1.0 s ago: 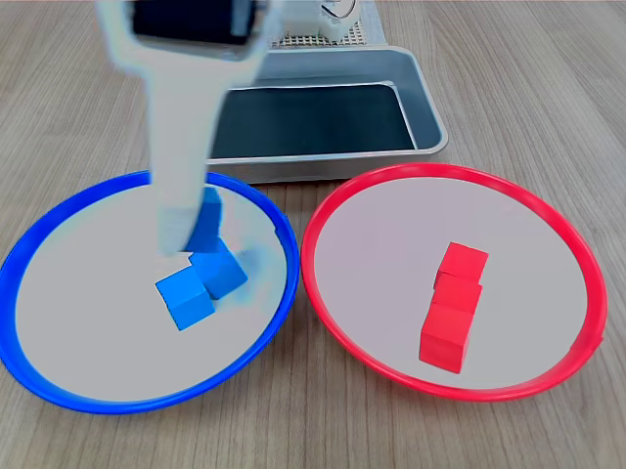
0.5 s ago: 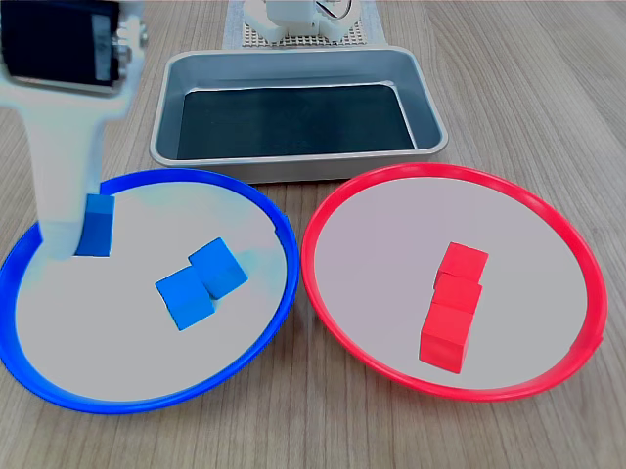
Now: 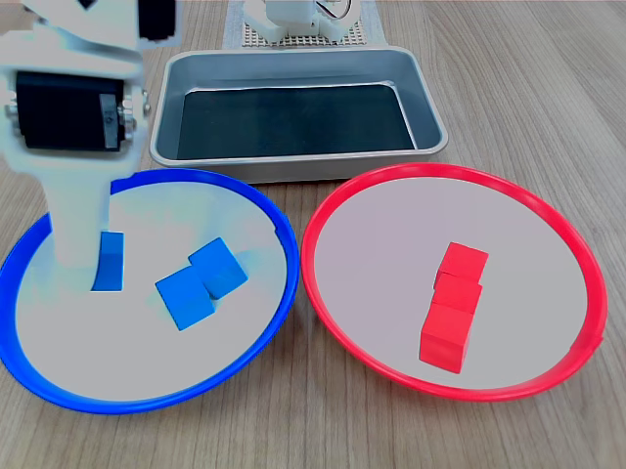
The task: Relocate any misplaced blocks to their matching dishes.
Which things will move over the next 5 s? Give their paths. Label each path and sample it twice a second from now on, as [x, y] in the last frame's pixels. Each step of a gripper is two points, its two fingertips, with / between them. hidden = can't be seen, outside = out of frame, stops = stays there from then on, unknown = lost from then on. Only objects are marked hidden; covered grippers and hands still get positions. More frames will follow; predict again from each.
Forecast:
blue cube: [97, 261] [128, 304] [146, 330] stops
white robot gripper: [77, 288]/[92, 251] [99, 302]/[109, 255] [121, 299]/[128, 249] [204, 208]/[209, 169] outside outside outside outside [304, 79]/[303, 70] stops

